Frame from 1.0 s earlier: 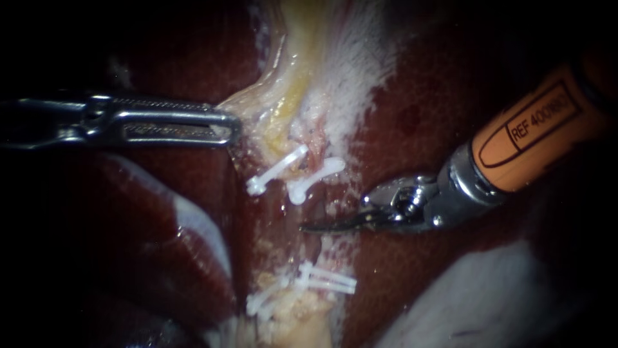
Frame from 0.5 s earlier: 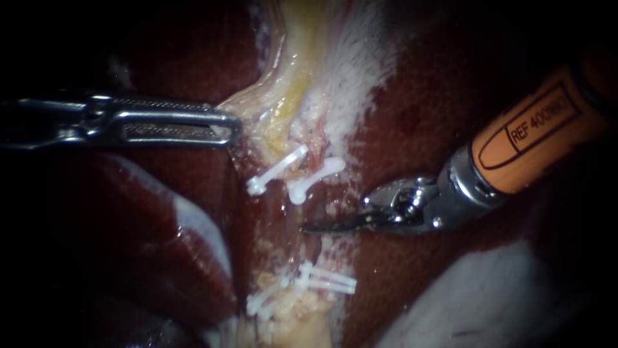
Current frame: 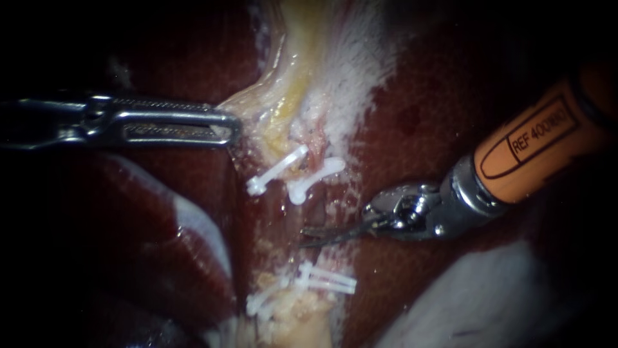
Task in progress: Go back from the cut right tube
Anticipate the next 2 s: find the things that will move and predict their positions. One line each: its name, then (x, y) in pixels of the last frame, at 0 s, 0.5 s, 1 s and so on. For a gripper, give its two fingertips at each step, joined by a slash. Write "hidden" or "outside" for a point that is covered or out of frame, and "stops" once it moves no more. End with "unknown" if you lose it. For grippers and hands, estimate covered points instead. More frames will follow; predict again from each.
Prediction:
gallbladder with clipped tube stumps: (284, 102) (284, 102) (283, 103) (285, 105) (294, 111)
left gripper: (238, 125)/(237, 138) (238, 125)/(236, 138) (236, 125)/(234, 139) (238, 127)/(236, 141) (257, 146)/(254, 159)
right gripper: (302, 231)/(300, 246) (316, 223)/(315, 257) (366, 201)/(378, 243) (382, 183)/(397, 231) (383, 181)/(399, 231)

